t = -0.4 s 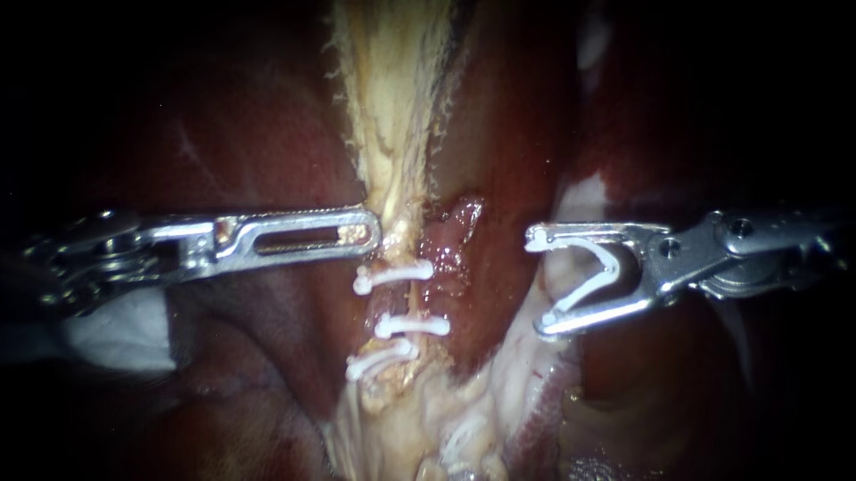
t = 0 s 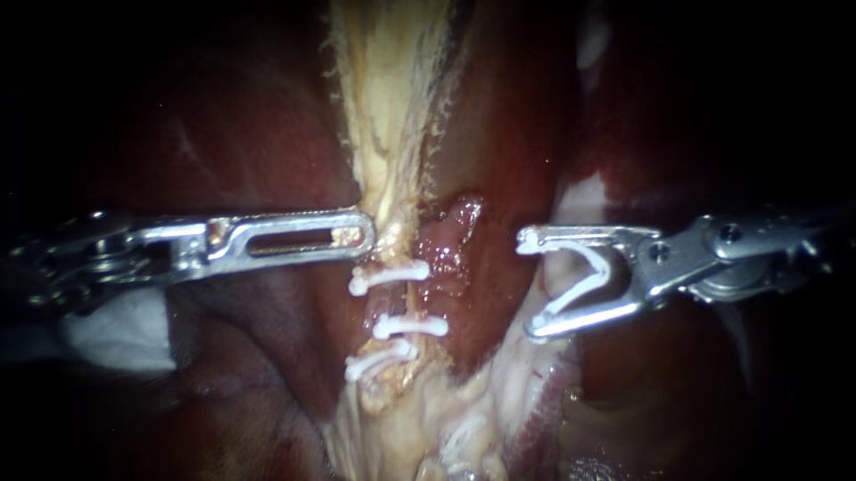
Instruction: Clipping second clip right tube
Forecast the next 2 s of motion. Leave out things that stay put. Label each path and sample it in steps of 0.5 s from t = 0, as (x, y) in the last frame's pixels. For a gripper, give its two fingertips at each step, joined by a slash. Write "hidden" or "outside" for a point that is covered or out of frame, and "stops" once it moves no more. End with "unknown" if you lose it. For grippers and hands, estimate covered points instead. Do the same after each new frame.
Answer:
white surgical clip: (570, 281) (495, 301) (429, 302) (395, 322) (379, 357)
yellowish gallbladder with clipped tubes: (393, 163) (372, 166) (370, 171) stops
left gripper: (373, 228)/(373, 235) (324, 230)/(324, 237) (326, 239)/(326, 246) stops
right gripper: (520, 239)/(530, 330) (452, 267)/(456, 349) (393, 271)/(396, 342) (364, 287)/(362, 363) (344, 329)/(348, 398)

